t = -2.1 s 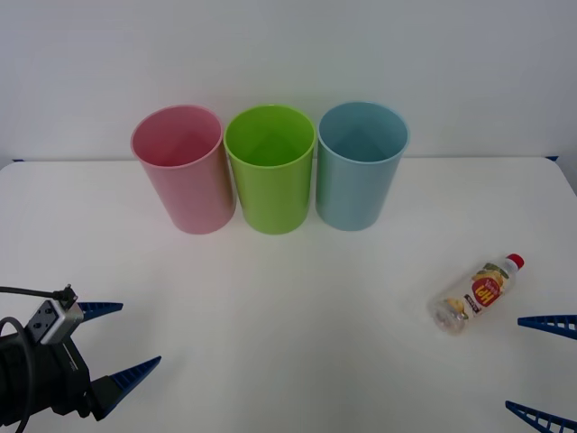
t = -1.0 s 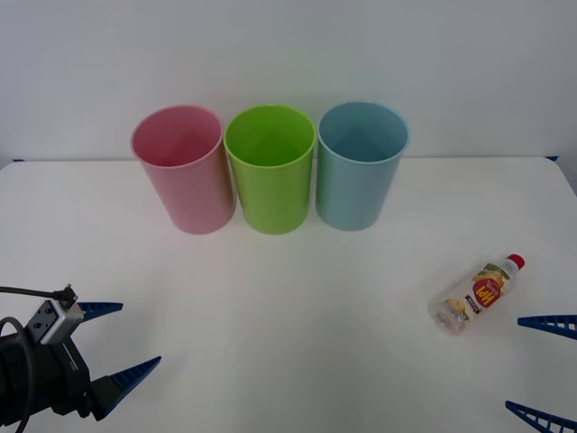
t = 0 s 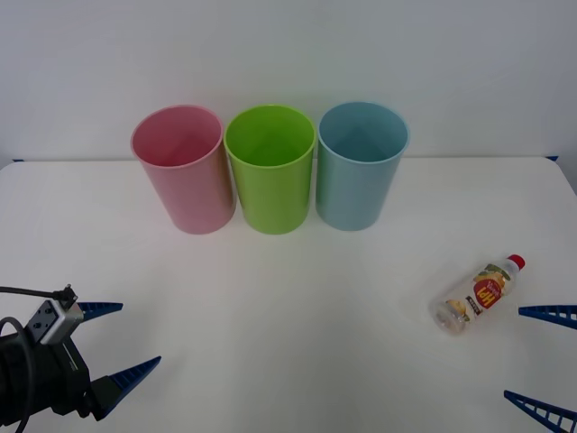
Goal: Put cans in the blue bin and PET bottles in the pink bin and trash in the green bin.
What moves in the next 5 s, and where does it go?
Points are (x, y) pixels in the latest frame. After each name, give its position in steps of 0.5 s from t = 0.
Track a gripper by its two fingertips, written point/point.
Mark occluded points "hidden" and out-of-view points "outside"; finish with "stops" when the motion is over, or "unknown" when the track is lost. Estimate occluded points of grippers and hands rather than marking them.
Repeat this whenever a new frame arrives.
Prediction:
robot's right gripper: (510, 394)/(522, 317) (519, 350)/(550, 300) (509, 324)/(552, 304) (524, 309)/(575, 313) (514, 292)/(568, 304) (502, 281)/(554, 295) (488, 280)/(539, 297) (470, 282)/(518, 298) (462, 285)/(509, 300) (449, 286)/(495, 301) (445, 288)/(491, 301)

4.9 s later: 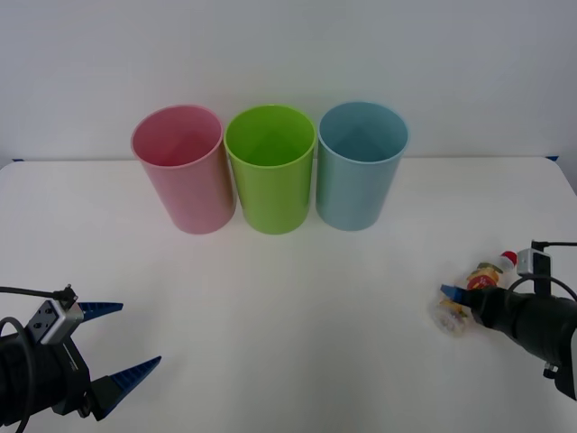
clear PET bottle with red cap: (472, 294) (473, 291) (471, 286) (466, 245) (472, 217) (480, 195) (439, 148) (357, 76) (272, 39) (200, 24) (160, 40)
robot's right gripper: (445, 287)/(492, 301) (455, 292)/(479, 299) (459, 293)/(473, 296) (448, 254)/(460, 255) (450, 228)/(460, 226) (459, 216)/(467, 206) (412, 172)/(422, 158) (329, 97)/(342, 87) (250, 56)/(266, 48) (181, 42)/(198, 35) (145, 66)/(161, 57)

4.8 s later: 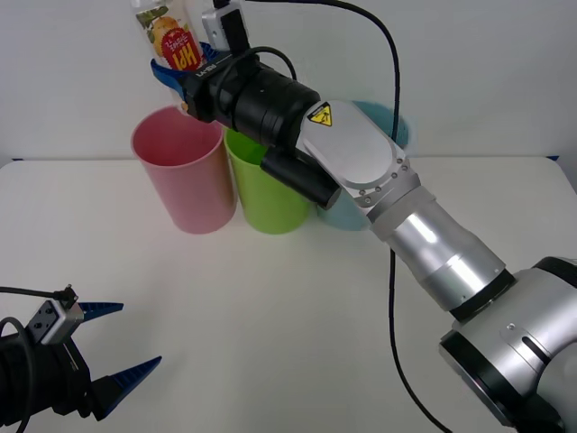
clear PET bottle with red cap: (168, 32) (148, 51) (155, 80) (163, 109) (176, 159) (184, 186) (189, 181) stops
robot's right gripper: (160, 55)/(176, 46) (138, 72)/(154, 63) (145, 89)/(160, 81) (145, 91)/(160, 83) (131, 99)/(174, 75) (130, 99)/(174, 75) (145, 81)/(189, 54) (255, 111)/(290, 79) (368, 194)/(395, 154) (418, 263)/(439, 214) (435, 284)/(455, 231)

